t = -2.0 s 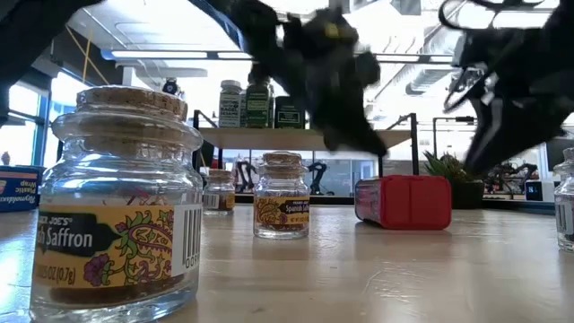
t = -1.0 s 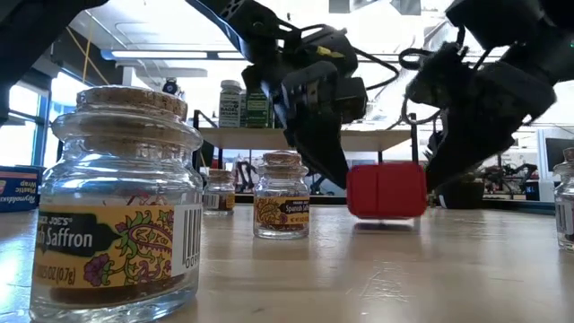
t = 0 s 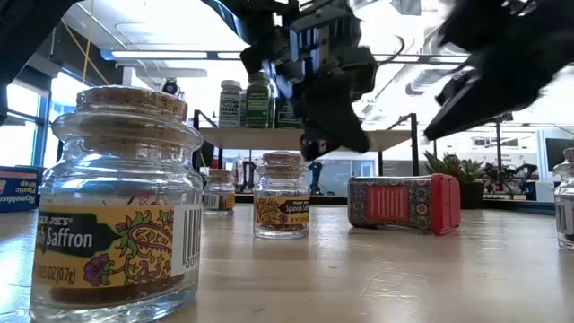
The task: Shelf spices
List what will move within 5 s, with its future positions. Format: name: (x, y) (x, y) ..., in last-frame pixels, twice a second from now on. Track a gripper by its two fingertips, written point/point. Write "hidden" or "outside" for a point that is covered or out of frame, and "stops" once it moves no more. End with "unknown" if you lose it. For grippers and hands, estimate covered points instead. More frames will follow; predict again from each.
red smoked paprika tin: (404, 204) (404, 204) (399, 204) (392, 200) (383, 192) (374, 183) (381, 184) (382, 184) (380, 185) (360, 152) (328, 95)
corked glass saffron jar: (572, 199) (572, 199) (572, 199) (571, 199) (564, 200) (556, 200) stops
robot's left gripper: (356, 153)/(356, 153) (369, 179)/(369, 179) (361, 183)/(361, 183) (358, 167)/(358, 167) (352, 185)/(352, 185) (349, 193)/(349, 193) (319, 159)/(319, 159) (251, 78)/(251, 78) (186, 57)/(186, 57) (164, 65)/(164, 65) (167, 60)/(167, 60)
robot's right gripper: (429, 134)/(422, 140) (508, 165)/(473, 163) (485, 168)/(443, 151) (468, 196)/(423, 167) (424, 193)/(392, 163) (387, 142)/(371, 126) (392, 112)/(371, 108) (418, 122)/(370, 129) (398, 161)/(357, 159) (350, 108)/(337, 113) (327, 82)/(326, 84)

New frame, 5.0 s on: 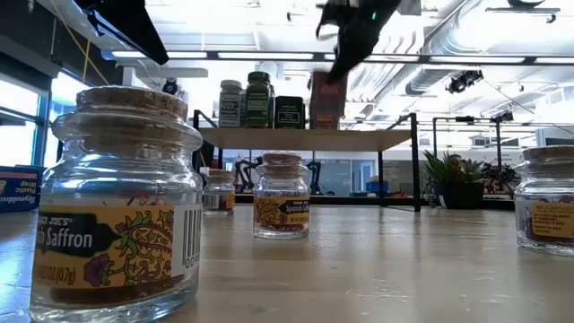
red smoked paprika tin: (328, 95) (329, 111) stops
corked glass saffron jar: (556, 200) (556, 200) (556, 200) (556, 200) (556, 200) (556, 200) (556, 200) (556, 200) (524, 170) (492, 141) (434, 135)
robot's left gripper: (167, 60)/(167, 60) (167, 60)/(167, 60) (168, 54)/(168, 54) (169, 43)/(169, 43) (171, 41)/(171, 41) (170, 37)/(170, 37) (178, 33)/(178, 33) (183, 49)/(183, 49) (182, 49)/(182, 49) (183, 48)/(183, 48) (189, 42)/(189, 42)
robot's right gripper: (327, 82)/(326, 84) (327, 102)/(326, 102) (330, 65)/(328, 66) (327, 111)/(327, 110) (317, 117)/(317, 116) (314, 17)/(314, 18) (506, 13)/(491, 26) outside/(513, 140) outside/(479, 194) (496, 136)/(460, 142) (354, 76)/(357, 78)

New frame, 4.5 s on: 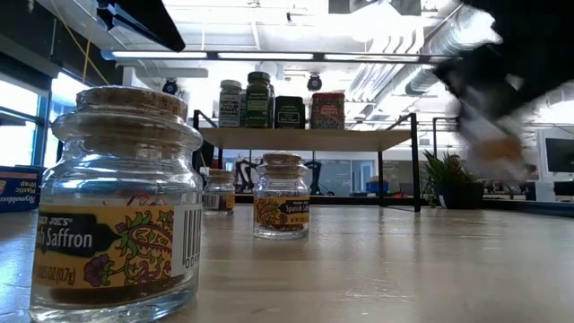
corked glass saffron jar: (492, 141) (434, 135) (376, 128) (353, 126) (353, 126) (353, 127) hidden (353, 127) stops
corked glass saffron jar: (282, 196) (282, 196) (282, 196) (282, 196) (282, 196) (282, 196) (280, 195) (276, 158) (331, 97) (364, 89) (357, 123)
robot's left gripper: (183, 48)/(183, 48) (189, 42)/(189, 42) (185, 45)/(185, 44) (184, 40)/(184, 40) (173, 28)/(173, 28) (178, 38)/(178, 38) (172, 41)/(172, 41) (170, 38)/(170, 38) (167, 31)/(167, 31) (168, 29)/(168, 29) (170, 26)/(170, 26)
robot's right gripper: (496, 136)/(460, 142) (354, 76)/(357, 78) (341, 126)/(346, 129) (341, 119)/(348, 122) (364, 16)/(357, 31) (332, 65)/(312, 85) (284, 158)/(255, 161) (277, 190)/(259, 191) (328, 43)/(326, 49) (357, 109)/(363, 112) (347, 115)/(358, 118)

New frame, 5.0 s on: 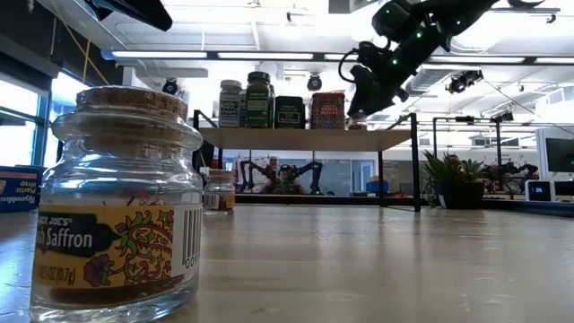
corked glass saffron jar: (219, 192) (219, 192) (219, 192) (219, 192) (220, 192) (230, 190) (255, 171) (331, 95) (343, 104) (355, 112) (364, 119)
robot's left gripper: (170, 26)/(170, 26) (167, 22)/(167, 22) (141, 102)/(142, 100) (180, 163)/(185, 162) (201, 171)/(202, 171) (211, 189)/(212, 189) (204, 185)/(205, 185) (192, 168)/(192, 168) (193, 166)/(194, 165) stops
robot's right gripper: (347, 115)/(358, 118) (360, 54)/(371, 60) (367, 4)/(368, 21) (269, 126)/(278, 134) (227, 178)/(240, 180) (214, 182)/(228, 183) (225, 180)/(234, 180) (335, 73)/(344, 76) (358, 117)/(369, 119) (347, 111)/(362, 114) (360, 78)/(373, 83)

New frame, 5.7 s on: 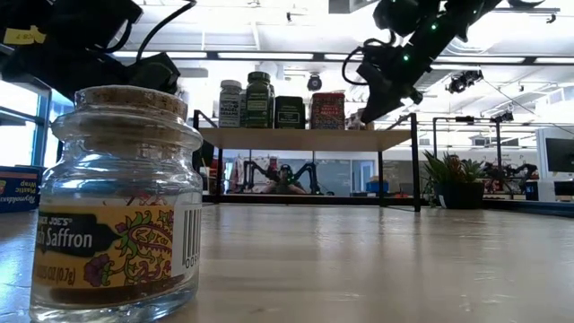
corked glass saffron jar: (118, 205) (118, 205) (118, 205) (131, 205) (190, 196) (232, 147) (298, 111) (364, 92) (366, 106) (367, 115) (368, 116)
robot's left gripper: (197, 161)/(198, 160) (196, 161)/(197, 160) (67, 88)/(64, 85) outside (125, 134)/(125, 134) (150, 107)/(150, 107) (156, 15)/(156, 15) (182, 34)/(182, 34) (190, 39)/(190, 39) (192, 38)/(192, 38) (192, 33)/(192, 33)
robot's right gripper: (361, 122)/(363, 122) (354, 99)/(355, 100) (329, 36)/(327, 40) (288, 43)/(249, 101) (211, 162)/(194, 192) (176, 171)/(179, 182) (309, 42)/(310, 46) (354, 103)/(359, 102) (354, 115)/(360, 116) (350, 109)/(358, 111) (353, 78)/(361, 80)

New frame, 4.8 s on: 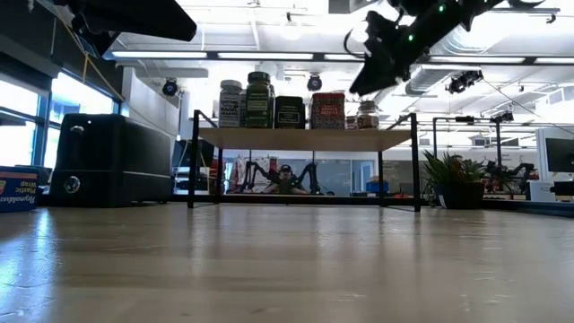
robot's left gripper: (193, 33)/(193, 33) (205, 37)/(205, 37) (211, 41)/(211, 41) (212, 40)/(212, 40) (212, 40)/(212, 40) (212, 39)/(212, 39) (212, 39)/(212, 39) (213, 38)/(213, 38) (213, 37)/(213, 37) (213, 37)/(213, 37) (216, 32)/(216, 32)
robot's right gripper: (349, 94)/(356, 96) (353, 91)/(360, 93) (347, 116)/(354, 117) (353, 107)/(359, 108) (363, 104)/(367, 107) (358, 106)/(363, 108) (361, 109)/(367, 111) (358, 112)/(363, 113) (354, 90)/(359, 92) (364, 95)/(367, 97) (364, 101)/(368, 102)

